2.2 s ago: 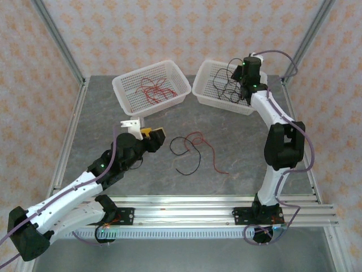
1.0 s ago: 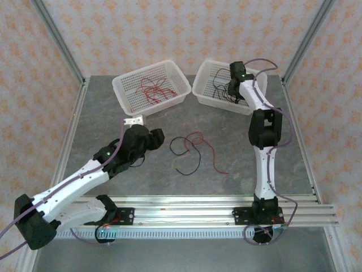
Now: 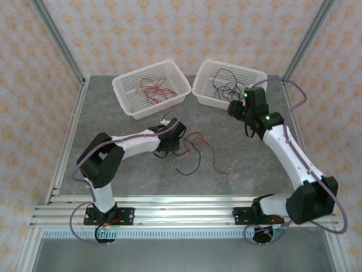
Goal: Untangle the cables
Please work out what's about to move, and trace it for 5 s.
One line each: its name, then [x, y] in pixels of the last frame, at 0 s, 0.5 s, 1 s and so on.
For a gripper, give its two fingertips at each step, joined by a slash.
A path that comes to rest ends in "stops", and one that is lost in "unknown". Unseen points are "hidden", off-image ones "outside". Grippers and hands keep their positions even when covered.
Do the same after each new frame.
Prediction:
black cable: [186, 154] [186, 153] [187, 148] [191, 130] [198, 108] [206, 86] [213, 72] [221, 86] [223, 88] [227, 89] [228, 90]
robot's left gripper: [166, 143]/[174, 143] [173, 145]/[173, 145] [173, 131]/[173, 131] [178, 122]/[178, 122] [182, 99]/[182, 99] [197, 59]/[197, 59] [211, 56]/[211, 56] [215, 80]/[215, 80] [211, 78]/[217, 80] [206, 74]/[216, 76] [174, 71]/[187, 72]
robot's right gripper: [233, 108]/[243, 111] [231, 124]/[238, 127] [223, 137]/[231, 141] [203, 137]/[211, 141] [206, 136]/[213, 141] [213, 140]/[220, 145] [216, 143]/[223, 148] [217, 146]/[224, 151] [217, 147]/[225, 152] [216, 147]/[224, 152] [201, 142]/[209, 145]

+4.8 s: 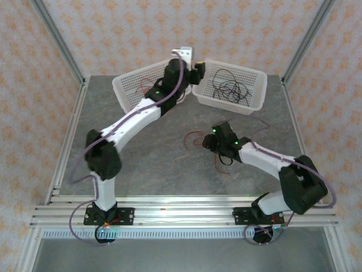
red cable: [204, 148] [203, 147] [202, 146] [203, 144] [203, 130] [193, 100] [182, 71] [173, 78] [163, 84] [155, 90] [154, 91]
robot's left gripper: [187, 62]/[200, 63] [166, 90]/[179, 91] [154, 96]/[168, 96] [150, 97]/[164, 98] [147, 105]/[160, 105] [141, 108]/[154, 108] [131, 114]/[147, 113] [127, 116]/[146, 115] [127, 116]/[147, 115] [126, 117]/[146, 116] [122, 119]/[142, 117]
robot's right gripper: [206, 142]/[215, 146] [198, 144]/[205, 147] [198, 138]/[202, 141] [200, 139]/[200, 139] [201, 123]/[201, 123] [198, 101]/[198, 101] [183, 66]/[183, 66] [165, 46]/[165, 46] [158, 69]/[158, 69] [158, 81]/[161, 80] [158, 84]/[165, 82]

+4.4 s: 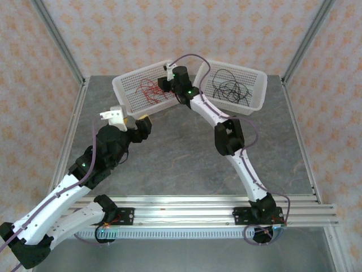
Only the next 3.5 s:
robot's left gripper: [126, 117]/[146, 116] [124, 119]/[144, 117] [103, 116]/[124, 111] [92, 126]/[115, 117] [86, 144]/[105, 133] [99, 136]/[119, 131] [99, 126]/[119, 121] [103, 126]/[123, 122]
robot's right gripper: [158, 80]/[161, 79] [158, 84]/[164, 82] [178, 69]/[189, 66] [229, 110]/[248, 110] [248, 134]/[265, 138] [246, 129]/[262, 132] [247, 121]/[265, 125] [246, 121]/[265, 126]

